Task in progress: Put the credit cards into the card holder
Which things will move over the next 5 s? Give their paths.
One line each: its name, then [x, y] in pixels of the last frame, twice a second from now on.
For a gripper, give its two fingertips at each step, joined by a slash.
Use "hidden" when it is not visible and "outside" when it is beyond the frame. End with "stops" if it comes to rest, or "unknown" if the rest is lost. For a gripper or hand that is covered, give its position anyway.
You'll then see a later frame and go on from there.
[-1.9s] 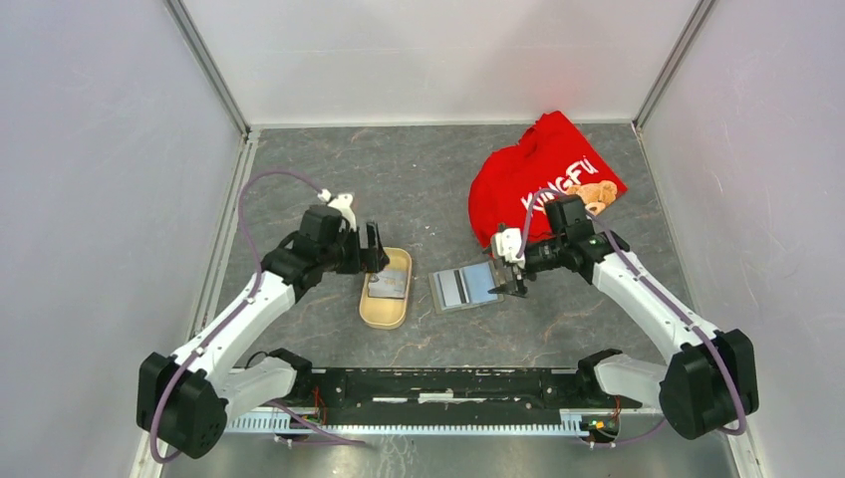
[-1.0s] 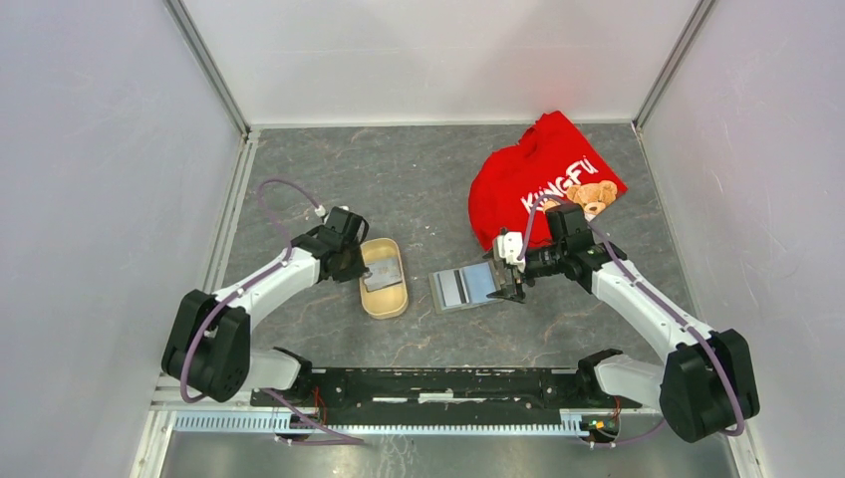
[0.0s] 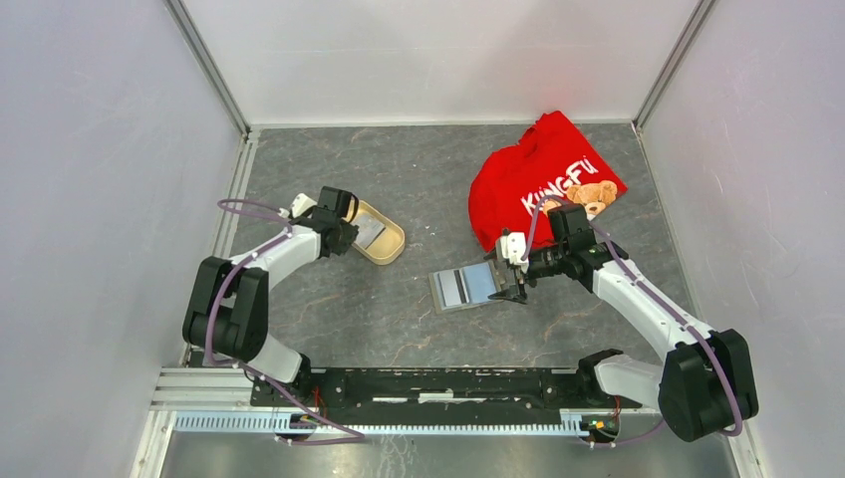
robot's left gripper: [347, 241]/[350, 237] [334, 211]/[367, 205] [348, 218]/[373, 230] [352, 218]/[373, 232] [354, 220]/[372, 232] [357, 222]/[372, 231] [357, 218]/[371, 226] [358, 220]/[372, 228] [359, 229]/[373, 233] stops
robot's right gripper: [488, 295]/[484, 258] [490, 296]/[485, 260] [491, 296]/[487, 261] [491, 297]/[486, 262] [491, 298]/[486, 263] [491, 299]/[487, 264] [491, 300]/[487, 264] [491, 300]/[487, 264] [471, 288]/[471, 256] [404, 248]/[407, 230] [375, 234]/[381, 226]

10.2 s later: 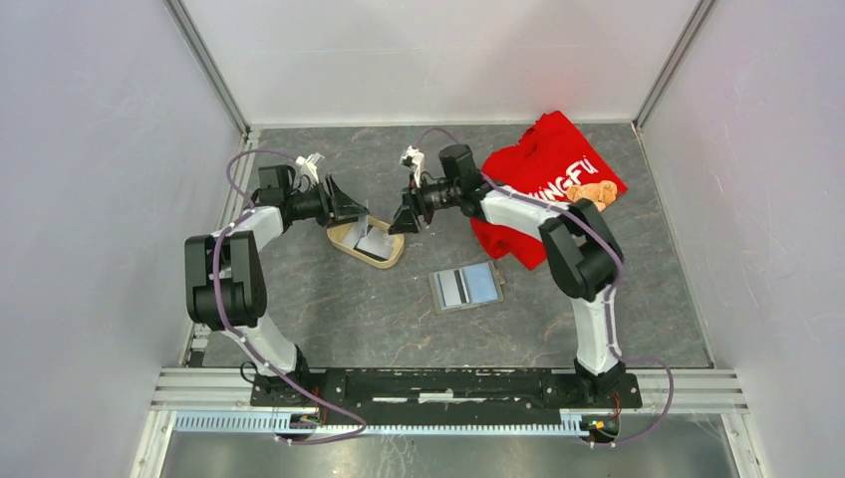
silver credit card: [362, 228] [414, 220] [450, 226] [458, 231] [459, 236] [460, 245] [461, 248] [461, 244] [461, 240] [449, 250] [446, 277]
robot's left gripper: [361, 217]/[368, 212] [413, 204]/[416, 206] [454, 213]/[460, 210] [449, 227]/[461, 220] [446, 231]/[458, 225] [414, 229]/[429, 238] [434, 251]/[443, 263] [454, 245]/[456, 249] [457, 244]/[458, 245] [444, 248]/[444, 248] [442, 291]/[442, 291]
robot's right gripper: [388, 231]/[394, 218] [457, 243]/[459, 217] [469, 253]/[475, 227] [465, 241]/[475, 223] [461, 234]/[461, 234] [472, 252]/[472, 252] [469, 249]/[469, 249] [468, 244]/[468, 244] [468, 240]/[468, 240] [473, 248]/[481, 229] [492, 277]/[498, 264]

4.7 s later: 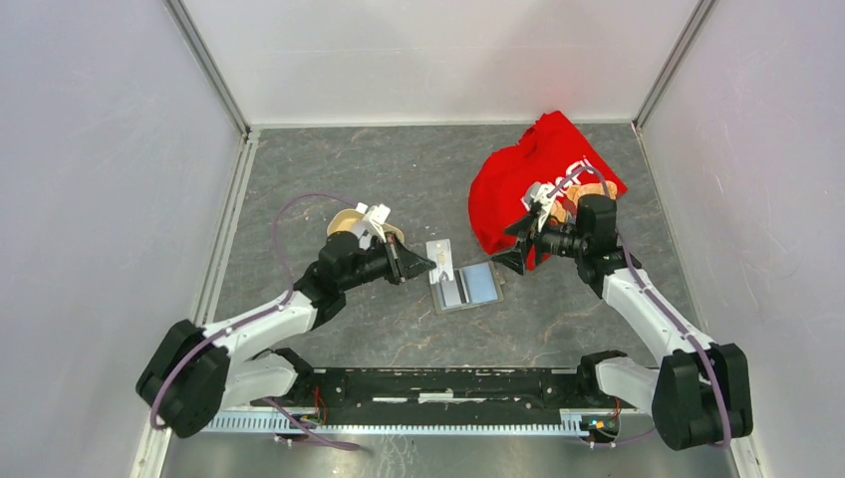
silver credit card: [440, 260] [451, 292] [454, 293] [454, 289] [456, 288] [457, 288] [458, 288] [459, 288] [463, 288] [466, 288] [472, 288]
robot's left gripper: [435, 264]/[435, 264] [447, 292]/[447, 292] [450, 293]/[450, 293] [448, 290]/[448, 290] [452, 287]/[452, 287] [455, 288]/[455, 288] [457, 284]/[457, 284] [462, 287]/[462, 287] [462, 286]/[472, 281] stops
robot's right gripper: [490, 255]/[502, 231] [485, 290]/[488, 284] [487, 287]/[489, 284] [487, 287]/[489, 284] [486, 287]/[488, 284] [485, 288]/[488, 284] [485, 287]/[487, 284] [481, 290]/[486, 280] [488, 282]/[492, 272] stops

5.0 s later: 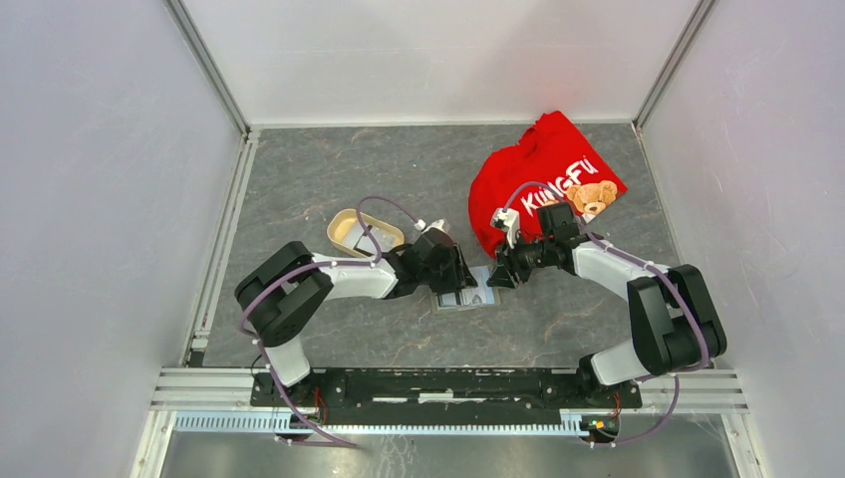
silver credit card: [473, 288] [477, 289] [472, 296] [470, 298] [480, 301] [484, 302] [484, 301] [483, 301] [482, 300] [477, 296] [472, 290]
robot's left gripper: [462, 287]/[475, 284] [467, 288]/[480, 286] [465, 294]/[480, 291] [461, 293]/[476, 291] [469, 297]/[483, 296] [465, 275]/[478, 277] [472, 287]/[482, 290] [469, 299]/[480, 301] [470, 299]/[480, 301] [468, 299]/[480, 300] [464, 293]/[480, 291]
robot's right gripper: [488, 282]/[493, 272] [488, 282]/[493, 272] [489, 280]/[494, 271] [489, 281]/[493, 271] [489, 281]/[493, 271] [489, 283]/[494, 274] [491, 293]/[496, 288] [493, 296]/[500, 293] [487, 296]/[492, 295] [483, 290]/[486, 289] [476, 286]/[479, 285]

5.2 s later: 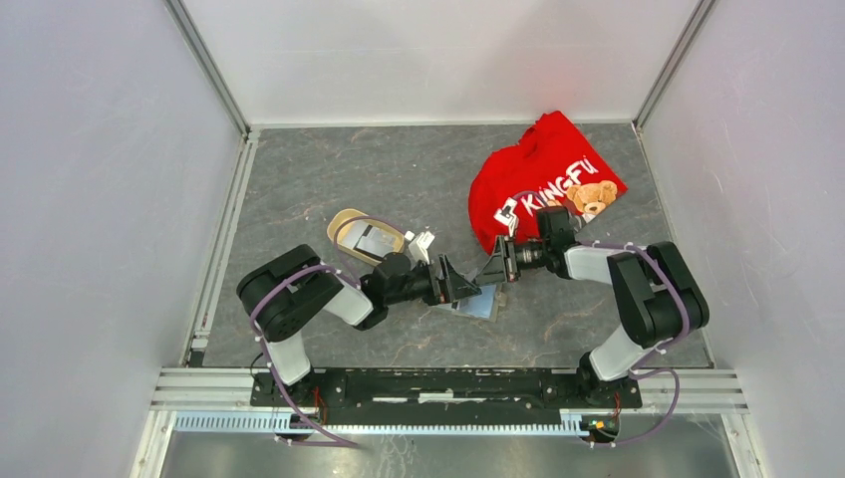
silver credit card: [470, 287] [466, 284] [462, 284] [458, 286] [454, 289] [451, 290] stops
robot's left gripper: [463, 294]/[480, 291] [457, 291]/[473, 287] [456, 292]/[470, 289] [452, 290]/[464, 287] [450, 290]/[462, 287] [450, 290]/[462, 287] [448, 287]/[461, 284] [418, 278]/[435, 273] [391, 256]/[417, 255] [410, 276]/[423, 276] [427, 293]/[437, 294]
robot's right gripper: [472, 282]/[474, 282] [467, 282]/[470, 282] [466, 279]/[469, 280] [470, 281]/[472, 280] [468, 254]/[468, 253] [467, 258]/[467, 258] [476, 275]/[476, 275] [470, 281]/[470, 280] [469, 292]/[469, 291] [478, 296]/[479, 292] [471, 291]/[472, 287]

